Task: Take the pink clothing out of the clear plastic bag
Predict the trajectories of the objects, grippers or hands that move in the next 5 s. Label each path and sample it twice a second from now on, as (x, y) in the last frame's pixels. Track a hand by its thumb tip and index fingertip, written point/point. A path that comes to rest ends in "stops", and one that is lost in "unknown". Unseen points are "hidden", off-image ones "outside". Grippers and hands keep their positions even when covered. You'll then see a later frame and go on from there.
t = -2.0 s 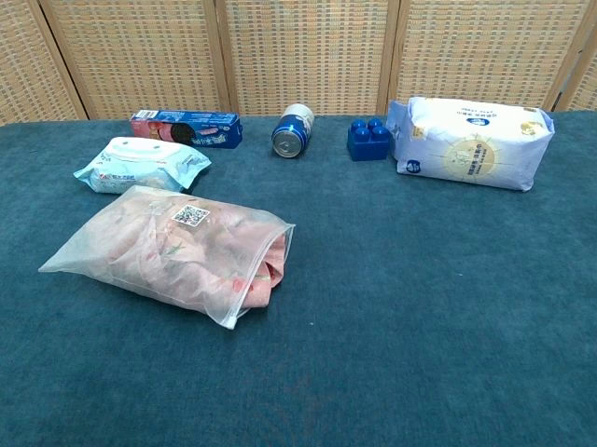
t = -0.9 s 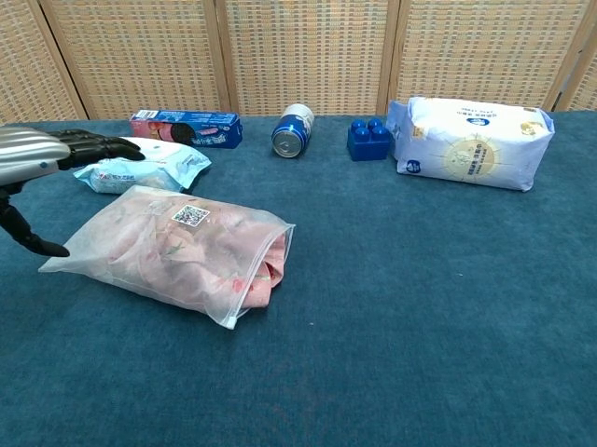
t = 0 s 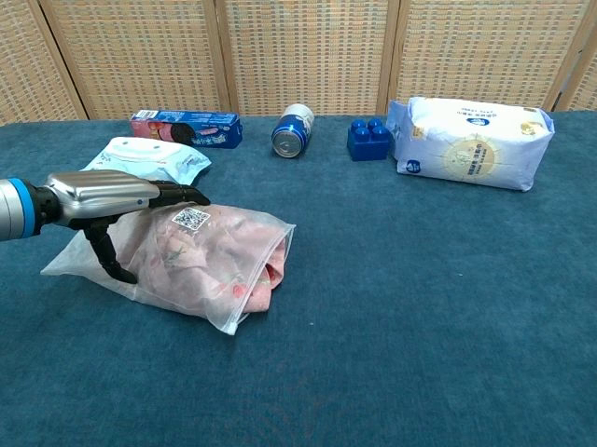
clear plastic bag: (176, 257) (162, 251) (243, 184) (324, 149) (389, 151) (412, 148) (429, 143) (437, 138) (432, 139) (371, 126) (348, 206)
pink patterned clothing: (192, 257) (180, 251) (255, 177) (336, 138) (398, 139) (414, 137) (424, 133) (430, 129) (428, 129) (394, 114) (367, 186)
left robot hand: (135, 280)/(208, 203) (147, 268)/(178, 216) (228, 211)/(240, 145) (306, 182)/(311, 109) (362, 188)/(365, 114) (381, 185)/(382, 111) (395, 181)/(396, 105) (401, 175)/(400, 101) (397, 177)/(397, 102) (332, 166)/(343, 95) (240, 189)/(263, 95)
right robot hand: outside outside outside outside (561, 84)/(515, 30) (519, 109)/(479, 56) (527, 114)/(484, 68) (522, 105)/(493, 82) (508, 95)/(487, 76) (443, 91)/(432, 71) (399, 145)/(390, 125)

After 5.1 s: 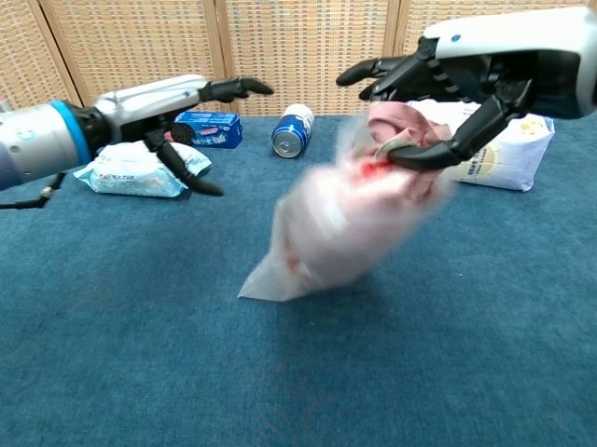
clear plastic bag: (343, 222) (365, 238) (372, 239) (373, 241) (373, 241) (374, 242) (376, 242) (379, 242) (381, 242) (382, 239) (352, 218)
pink patterned clothing: (362, 200) (387, 221) (396, 222) (396, 224) (396, 224) (396, 225) (398, 225) (400, 225) (400, 225) (402, 223) (393, 201)
left robot hand: (221, 194)/(247, 95) (188, 237)/(252, 156) (220, 270)/(276, 217) (205, 290)/(246, 250) (223, 307)/(262, 267) (236, 311)/(268, 275) (248, 301)/(270, 279) (258, 300)/(274, 284) (265, 302)/(272, 290) (265, 295)/(267, 285) (230, 265)/(234, 257)
right robot hand: (390, 156)/(382, 136) (410, 190)/(401, 170) (426, 189)/(416, 170) (424, 191)/(414, 172) (424, 192)/(414, 172) (424, 193)/(414, 173) (425, 193)/(416, 173) (426, 193)/(416, 173) (424, 193)/(415, 173) (426, 190)/(417, 171) (445, 171)/(437, 153)

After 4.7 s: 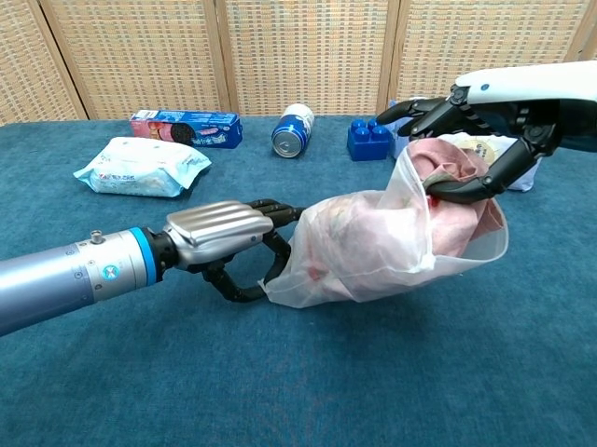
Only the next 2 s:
clear plastic bag: (382, 237) (332, 206) (176, 215) (93, 223) (84, 242)
pink patterned clothing: (403, 222) (386, 188) (427, 223) (447, 260) (443, 272)
left robot hand: (263, 291)/(266, 281) (209, 249)/(212, 240) outside outside outside
right robot hand: (427, 189)/(419, 170) (458, 160)/(448, 142) (525, 145)/(518, 127) outside outside

